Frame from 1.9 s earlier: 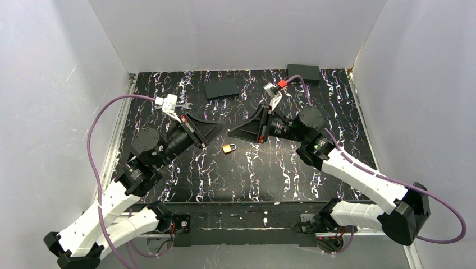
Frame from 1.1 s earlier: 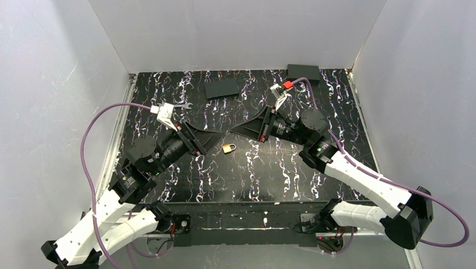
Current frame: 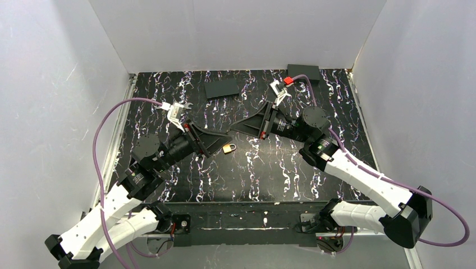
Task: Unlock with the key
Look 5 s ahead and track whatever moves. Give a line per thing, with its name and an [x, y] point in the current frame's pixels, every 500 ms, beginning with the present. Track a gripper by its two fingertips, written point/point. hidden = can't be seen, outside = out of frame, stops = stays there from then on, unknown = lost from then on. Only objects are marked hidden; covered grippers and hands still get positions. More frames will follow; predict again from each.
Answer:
small metal key: [229, 130] [229, 131] [229, 131] [228, 134] [228, 141] [227, 146] hidden hidden hidden hidden [240, 146]
robot's left gripper: [227, 135]/[229, 137] [227, 134]/[230, 136] [227, 133]/[229, 135] [227, 134]/[227, 134] [221, 142]/[221, 142] [224, 151]/[224, 151] [226, 151]/[226, 151] [226, 152]/[226, 152] [226, 152]/[226, 152] [220, 149]/[229, 156] [202, 147]/[216, 160]
robot's right gripper: [231, 126]/[231, 126] [231, 127]/[231, 127] [230, 128]/[230, 128] [230, 129]/[230, 128] [231, 139]/[235, 132] [228, 144]/[229, 140] [227, 147]/[228, 144] [227, 150]/[227, 148] [227, 149]/[227, 149] [229, 152]/[229, 152] [247, 143]/[247, 143]

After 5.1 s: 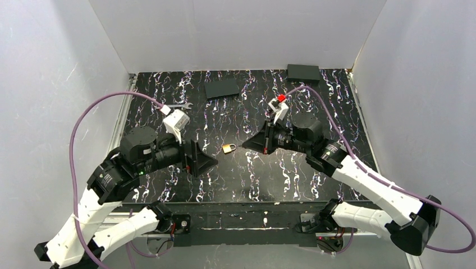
brass padlock: [229, 149] hidden [228, 149] [227, 149] [225, 149] [221, 152] [219, 154] [216, 157] stops
small metal key: [240, 146] [276, 146] [279, 147] [277, 146] [277, 146] [279, 144] [281, 144] [284, 143] stops
robot's left gripper: [203, 148]/[217, 160] [210, 144]/[224, 158] [227, 141]/[234, 157] [229, 141]/[233, 154] [227, 145]/[231, 156] [226, 146]/[228, 151] [217, 152]/[222, 154] [212, 162]/[219, 161] [207, 163]/[225, 160] [207, 160]/[220, 160] [208, 159]/[220, 158]
robot's right gripper: [244, 143]/[244, 143] [271, 140]/[271, 140] [281, 145]/[281, 145] [282, 145]/[282, 145] [281, 146]/[281, 146] [281, 145]/[281, 145] [283, 142]/[283, 142] [285, 141]/[285, 141] [288, 141]/[288, 141] stops

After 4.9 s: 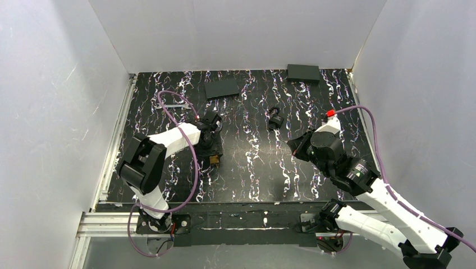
brass padlock: [214, 158] [213, 159] [212, 161] [214, 162] [218, 158] [223, 153] [225, 151] stops
small metal key: [286, 143] [287, 143] [285, 145] [276, 148] [261, 152] [246, 156] [237, 156] stops
robot's left gripper: [207, 160]/[219, 158] [208, 161]/[217, 160] [210, 163]/[215, 162] [214, 165]/[219, 162] [219, 161]/[223, 156] [226, 155]/[229, 149] stops
robot's right gripper: [289, 142]/[290, 142] [290, 142]/[290, 142] [291, 145]/[291, 145] [275, 152]/[275, 152] [264, 151]/[264, 151] [246, 158]/[246, 158] [242, 155]/[242, 155] stops

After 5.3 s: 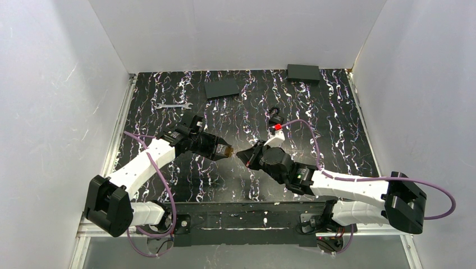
small metal key: [235, 154] [234, 153] [232, 153] [229, 154] [228, 154] [228, 154] [228, 152] stops
robot's right gripper: [238, 153]/[238, 153] [238, 153]/[238, 153] [236, 152]/[236, 152] [235, 153]/[235, 153] [232, 154]/[232, 154] [232, 153]/[232, 153] [231, 152]/[231, 152] [230, 151]/[230, 151] [228, 151]/[228, 151] stops

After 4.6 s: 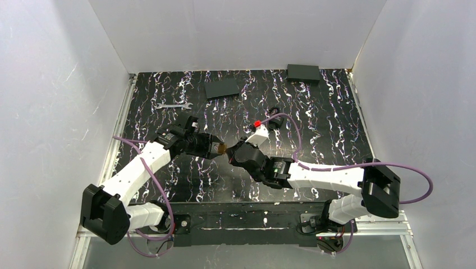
robot's right gripper: [228, 150]/[228, 150] [226, 150]/[226, 150] [227, 148]/[228, 148] [229, 148]/[239, 148] [233, 149]/[238, 149] [232, 145]/[234, 145] [232, 143]/[232, 143] [233, 142]/[240, 141] [230, 147]/[241, 145] [225, 147]/[234, 145] [224, 146]/[229, 145]

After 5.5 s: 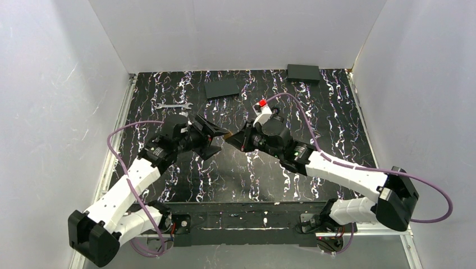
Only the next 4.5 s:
brass padlock: [226, 136] [225, 130] [222, 129] [221, 127] [221, 126] [221, 127] [222, 129] [222, 133] stops
robot's left gripper: [221, 147]/[228, 134] [221, 138]/[225, 129] [221, 131]/[222, 127] [220, 130]/[220, 128] [221, 128]/[221, 128] [221, 128]/[221, 128] [222, 129]/[222, 128] [223, 132]/[224, 131] stops
robot's right gripper: [228, 139]/[229, 139] [226, 134]/[227, 134] [221, 133]/[221, 133] [220, 133]/[220, 133] [219, 133]/[219, 133] [218, 133]/[220, 134] [221, 137]/[228, 136] [227, 136]/[240, 125] [227, 149]/[235, 140] [223, 148]/[230, 141]

